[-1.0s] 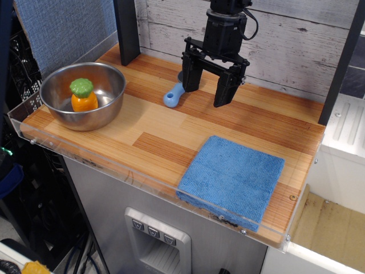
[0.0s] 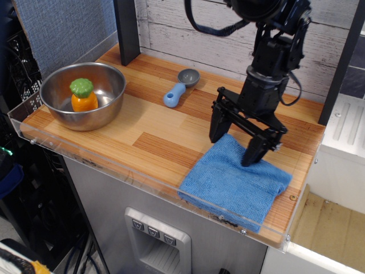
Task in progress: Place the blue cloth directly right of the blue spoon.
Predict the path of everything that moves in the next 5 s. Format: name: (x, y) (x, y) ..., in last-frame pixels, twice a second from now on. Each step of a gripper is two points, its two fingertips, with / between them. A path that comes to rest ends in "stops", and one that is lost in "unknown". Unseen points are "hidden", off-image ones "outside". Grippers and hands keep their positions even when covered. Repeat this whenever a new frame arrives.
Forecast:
blue cloth: (233, 183) (242, 185) (242, 182) (242, 182) (242, 182) (242, 182) (242, 182) (260, 162) (266, 124) (256, 116) (240, 116)
black robot gripper: (215, 141)/(246, 165) (223, 150)/(257, 177) (218, 137)/(257, 166) (217, 130)/(257, 159) (218, 121)/(259, 149) (214, 140)/(252, 163) (218, 174)/(253, 199) (242, 150)/(274, 177) (247, 114)/(278, 134) (237, 107)/(265, 127) (210, 94)/(241, 112)

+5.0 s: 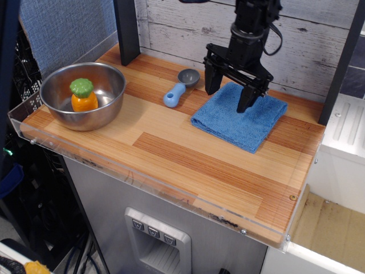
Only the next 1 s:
black robot gripper: (210, 94)/(241, 112) (206, 99)/(237, 115) (202, 100)/(236, 115)

